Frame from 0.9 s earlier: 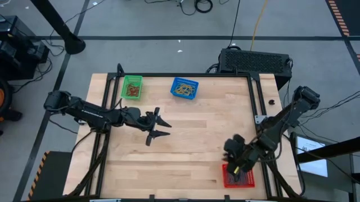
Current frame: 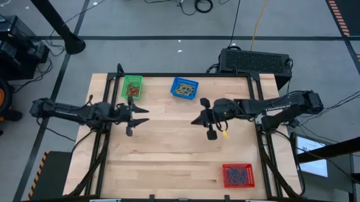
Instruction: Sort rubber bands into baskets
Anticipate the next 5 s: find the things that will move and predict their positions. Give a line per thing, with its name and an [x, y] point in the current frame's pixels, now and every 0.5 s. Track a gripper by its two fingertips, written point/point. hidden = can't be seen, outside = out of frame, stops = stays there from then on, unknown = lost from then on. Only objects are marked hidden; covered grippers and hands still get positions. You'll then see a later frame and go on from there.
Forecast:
robot's left gripper: [150, 112]/[150, 119] [143, 110]/[143, 117] [144, 108]/[145, 115] stops
robot's right gripper: [191, 124]/[191, 124] [202, 116]/[202, 116] [214, 117]/[214, 117] [219, 120]/[219, 120] stops

